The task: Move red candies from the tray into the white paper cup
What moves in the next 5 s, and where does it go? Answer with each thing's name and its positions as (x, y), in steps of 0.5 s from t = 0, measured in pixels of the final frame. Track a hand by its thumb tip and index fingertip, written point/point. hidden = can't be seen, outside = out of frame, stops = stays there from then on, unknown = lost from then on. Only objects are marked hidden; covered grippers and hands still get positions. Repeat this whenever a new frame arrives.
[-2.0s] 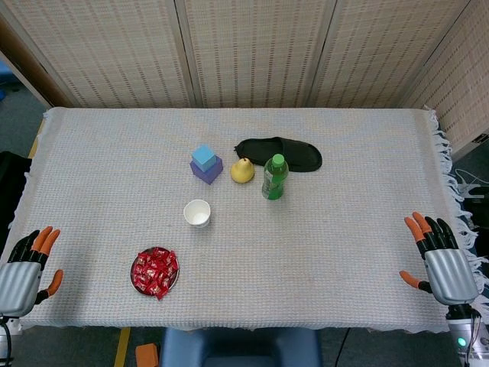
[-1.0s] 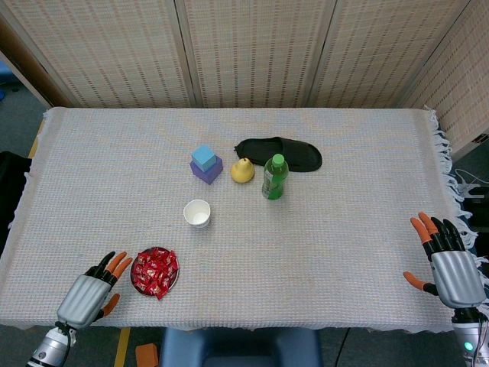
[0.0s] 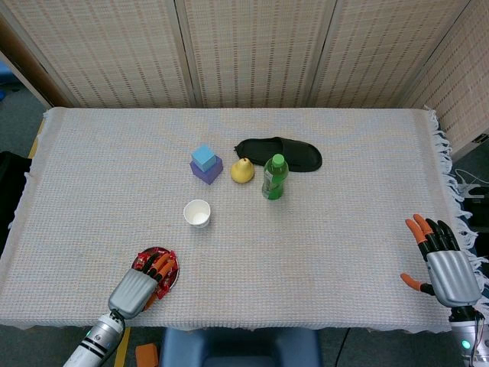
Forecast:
red wrapped candy: (160, 278) (160, 280) (159, 281) (160, 281) (162, 281) (163, 279) (168, 267) (186, 244) (205, 222) (203, 214) (196, 212)
left robot hand: (155, 295)/(174, 261) (157, 291)/(170, 267) (154, 291)/(164, 269) (154, 290)/(160, 273) (156, 290)/(161, 269) (157, 289)/(164, 266) (162, 276)/(165, 254) (181, 252)/(188, 230) (200, 229)/(208, 208) (200, 220)/(206, 201) (193, 218)/(199, 198)
right robot hand: (401, 274)/(407, 220) (402, 274)/(407, 219) (401, 274)/(405, 220) (400, 275)/(405, 220) (399, 276)/(403, 221) (398, 276)/(401, 222) (400, 275)/(404, 220) (405, 272)/(412, 217) (411, 269)/(420, 214) stops

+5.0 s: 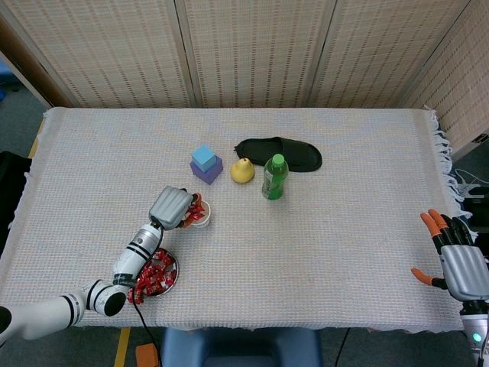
red wrapped candy: (137, 296) (137, 296) (137, 296) (137, 296) (137, 296) (137, 296) (137, 296) hidden hidden (131, 295) (144, 274)
red wrapped candy: hidden hidden hidden (132, 271) (132, 271) (132, 271) (132, 271) (131, 271) (115, 273) (115, 273) hidden
left robot hand: (193, 218)/(199, 198) (193, 214)/(203, 198) (188, 230)/(203, 203) (139, 279)/(150, 249) (122, 307)/(131, 275) (131, 309)/(140, 282) (137, 310)/(146, 288) (140, 304)/(144, 290) (139, 301)/(142, 287) (137, 299)/(138, 286) (152, 276)/(152, 262)
right robot hand: (412, 270)/(422, 214) (413, 270)/(422, 214) (413, 271)/(422, 216) (406, 277)/(412, 222) (400, 282)/(404, 226) (398, 284)/(400, 228) (398, 284)/(400, 229) (399, 284)/(401, 228) stops

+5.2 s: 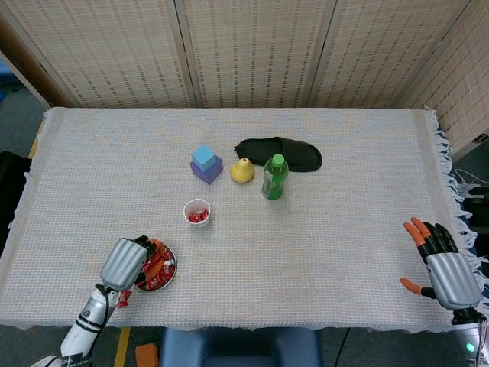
red wrapped candy: (153, 260) (202, 220) (208, 209) (203, 207) (200, 211) stops
red wrapped candy: hidden (115, 273) (115, 273) (115, 273) (115, 273) (115, 273) (115, 273) (115, 273) (115, 273) (114, 273) (118, 263)
left robot hand: (163, 261)/(163, 246) (208, 223)/(208, 207) (213, 213)/(214, 196) (205, 210)/(210, 193) (196, 214)/(205, 194) (147, 249)/(158, 224) (115, 278)/(123, 252) (113, 281)/(120, 258) (113, 279)/(119, 260) (112, 279)/(117, 261) (115, 268)/(120, 251)
right robot hand: (401, 279)/(404, 223) (410, 273)/(419, 218) (411, 273)/(419, 217) (409, 274)/(417, 218) (407, 276)/(414, 219) (401, 280)/(406, 224) (397, 285)/(399, 229) stops

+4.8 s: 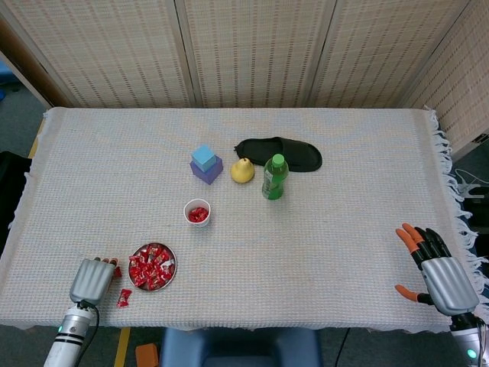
red wrapped candy: (114, 272) (125, 244) (179, 219) (196, 211) stops
red wrapped candy: (124, 298) (124, 298) (124, 298) (124, 298) (124, 298) (124, 298) (124, 298) (124, 298) (124, 298) (124, 299) (127, 289)
left robot hand: (112, 278)/(117, 261) (123, 250)/(125, 233) (175, 225)/(180, 207) (190, 220)/(198, 200) (192, 219)/(205, 193) (157, 258)/(168, 232) (131, 293)/(141, 266) (126, 306)/(134, 283) (126, 305)/(133, 285) (125, 304)/(129, 288) (128, 294)/(129, 279)
right robot hand: (396, 286)/(397, 229) (396, 284)/(397, 228) (400, 280)/(403, 225) (403, 279)/(407, 223) (403, 280)/(407, 224) (397, 285)/(398, 228) (391, 291)/(389, 235) (389, 292)/(386, 237) stops

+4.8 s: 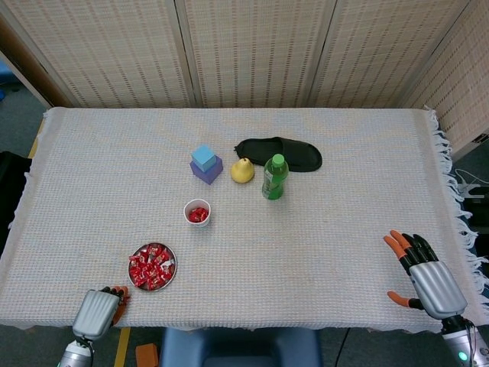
red wrapped candy: (124, 299) (131, 277) (181, 221) (193, 211) (201, 208) stops
red wrapped candy: (160, 260) (160, 260) (160, 260) hidden hidden (160, 260) (160, 260) (160, 262) (158, 272) (157, 275) (157, 276)
left robot hand: (125, 304)/(127, 289) (131, 282)/(132, 267) (183, 229)/(186, 213) (195, 221)/(200, 203) (198, 219)/(206, 199) (175, 246)/(187, 219) (151, 281)/(165, 251) (152, 283)/(165, 258) (152, 282)/(161, 262) (152, 283)/(159, 265) (152, 284)/(157, 267)
right robot hand: (388, 292)/(384, 237) (390, 290)/(386, 234) (395, 284)/(396, 227) (396, 284)/(397, 228) (397, 284)/(398, 228) (395, 287)/(395, 230) (392, 290)/(390, 233) stops

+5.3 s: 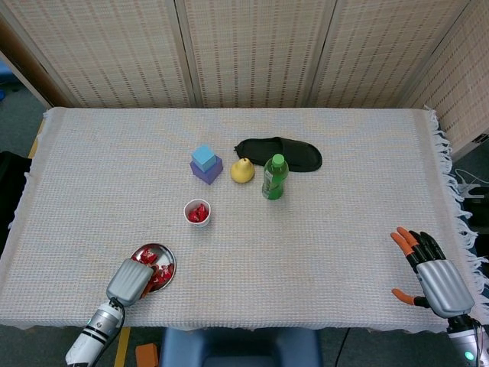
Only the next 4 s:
red wrapped candy: (157, 276) (156, 271) (173, 250) (197, 223) (202, 210) stops
left robot hand: (151, 284)/(156, 267) (153, 277)/(155, 260) (170, 254)/(173, 237) (194, 228)/(198, 210) (198, 215)/(203, 197) (197, 213)/(204, 194) (195, 212)/(203, 194) (197, 215)/(206, 197) (199, 219)/(210, 200)
right robot hand: (393, 290)/(391, 233) (392, 290)/(391, 233) (394, 287)/(393, 231) (396, 284)/(397, 227) stops

